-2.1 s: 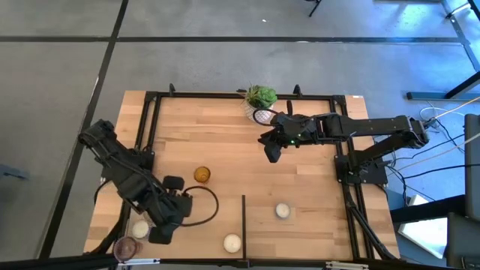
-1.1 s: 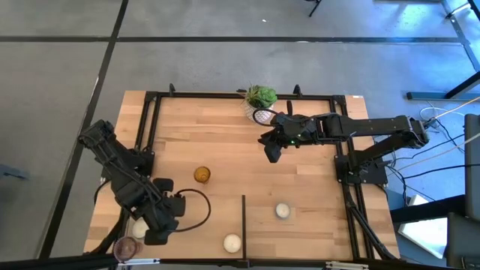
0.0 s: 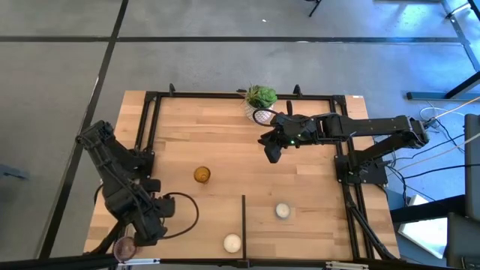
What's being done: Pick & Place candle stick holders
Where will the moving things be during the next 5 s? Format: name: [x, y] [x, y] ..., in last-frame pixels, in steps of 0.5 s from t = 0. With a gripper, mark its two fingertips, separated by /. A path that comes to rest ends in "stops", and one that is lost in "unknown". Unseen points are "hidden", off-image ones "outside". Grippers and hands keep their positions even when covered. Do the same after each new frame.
robot's left gripper: [156, 216]/[156, 216] [153, 218]/[153, 218] [152, 218]/[152, 218] [162, 216]/[162, 216] [193, 195]/[193, 195] [204, 181]/[204, 181] [207, 165]/[207, 165] [220, 169]/[220, 169] [217, 158]/[217, 158] [197, 161]/[199, 165] [190, 157]/[199, 164]
robot's right gripper: [258, 141]/[261, 137] [258, 141]/[260, 137] [257, 141]/[260, 137] [257, 141]/[260, 137] [257, 143]/[260, 139] [257, 150]/[259, 146] [257, 150]/[260, 147] [257, 153]/[259, 149] [271, 148]/[271, 142] [269, 142]/[270, 137] [265, 147]/[266, 142]

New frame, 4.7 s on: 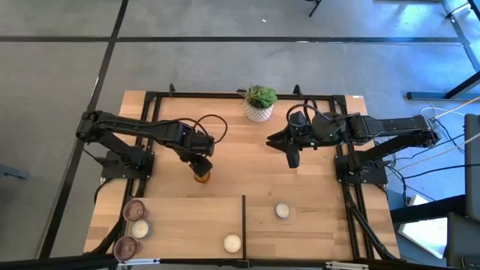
amber glass candle holder: [202, 175] [202, 175] hidden [202, 175] [202, 175] hidden hidden [201, 173] [193, 177] [204, 205] [210, 217]
robot's left gripper: [192, 159]/[198, 164] [191, 156]/[199, 164] [191, 167]/[199, 174] [194, 165]/[202, 172] [195, 167]/[202, 172] [193, 171]/[199, 176] [195, 176]/[196, 176] [200, 170]/[201, 170] [190, 166]/[191, 167] [202, 199]/[202, 200] [214, 214]/[214, 215]
robot's right gripper: [266, 144]/[267, 139] [265, 147]/[266, 142] [258, 153]/[260, 148] [256, 151]/[257, 147] [256, 152]/[258, 147] [256, 152]/[258, 147] [256, 152]/[258, 147] [256, 152]/[258, 147] [256, 151]/[258, 147] [257, 152]/[258, 147] [264, 160]/[265, 155]

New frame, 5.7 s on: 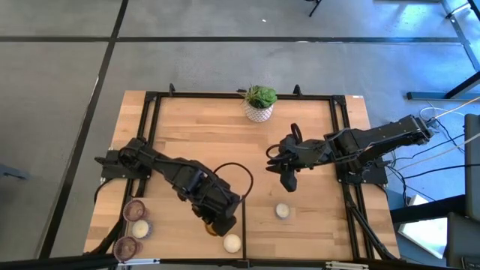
robot's left gripper: [210, 220]/[211, 221] [209, 218]/[209, 218] [210, 215]/[211, 215] [210, 215]/[211, 216] [213, 217]/[214, 218] [212, 217]/[213, 219] [211, 216]/[214, 220] [209, 213]/[213, 219] [209, 206]/[215, 213] [207, 205]/[213, 212] [202, 219]/[202, 219]

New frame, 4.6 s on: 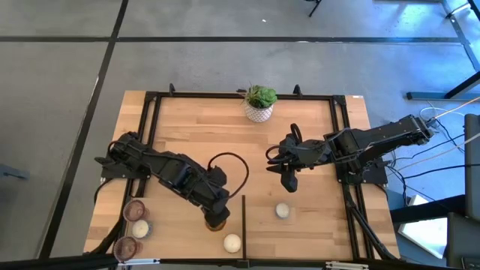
amber glass candle holder: [215, 221] [215, 221] [217, 220] [223, 221] [227, 222] [230, 225] [232, 225] [235, 225] stops
robot's left gripper: [211, 201]/[215, 207] [199, 223]/[199, 223] [197, 219]/[197, 219] [207, 219]/[207, 220] [217, 217]/[217, 217] [222, 215]/[222, 215] [217, 228]/[217, 228] [223, 224]/[223, 224] [220, 219]/[220, 219] [215, 190]/[215, 190] [230, 188]/[230, 188]
robot's right gripper: [267, 169]/[268, 164] [267, 170]/[268, 164] [267, 169]/[268, 164] [267, 169]/[268, 164] [267, 169]/[268, 164] [267, 169]/[268, 164] [267, 169]/[268, 163] [267, 168]/[268, 162] [267, 168]/[269, 162] [281, 174]/[283, 168] [285, 193]/[291, 183]

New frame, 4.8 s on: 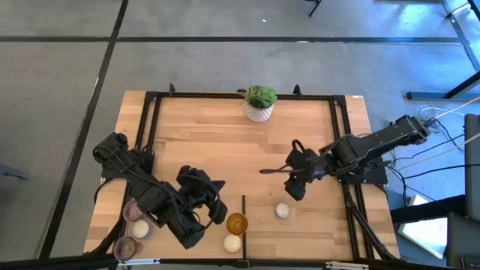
robot's left gripper: [224, 182]/[224, 182] [233, 195]/[237, 201] [233, 196]/[239, 208] [233, 193]/[239, 206] [233, 194]/[239, 206] [233, 193]/[239, 206] [231, 197]/[237, 209] stops
robot's right gripper: [285, 184]/[290, 175] [286, 208]/[293, 197] [284, 220]/[294, 206] [286, 226]/[294, 211] [282, 222]/[292, 208] [269, 194]/[286, 191] [271, 179]/[278, 165] [287, 196]/[284, 181] [299, 205]/[285, 192] [301, 214]/[284, 204] [292, 220]/[275, 212]

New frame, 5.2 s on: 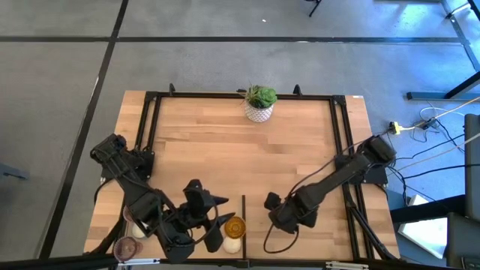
robot's left gripper: [229, 201]/[235, 213] [228, 202]/[234, 215] [227, 204]/[233, 216] [227, 204]/[233, 216] [227, 204]/[233, 216] [227, 204]/[233, 216] [227, 204]/[233, 216] [227, 204]/[233, 216] [227, 204]/[233, 216] [228, 203]/[233, 216] [214, 192]/[222, 200]
robot's right gripper: [293, 218]/[276, 210] [287, 212]/[272, 204] [289, 215]/[274, 206] [288, 217]/[273, 207] [288, 218]/[273, 208] [288, 217]/[274, 206] [290, 216]/[276, 205] [289, 218]/[276, 207] [287, 219]/[277, 208] [291, 215]/[283, 202] [287, 212]/[278, 197]

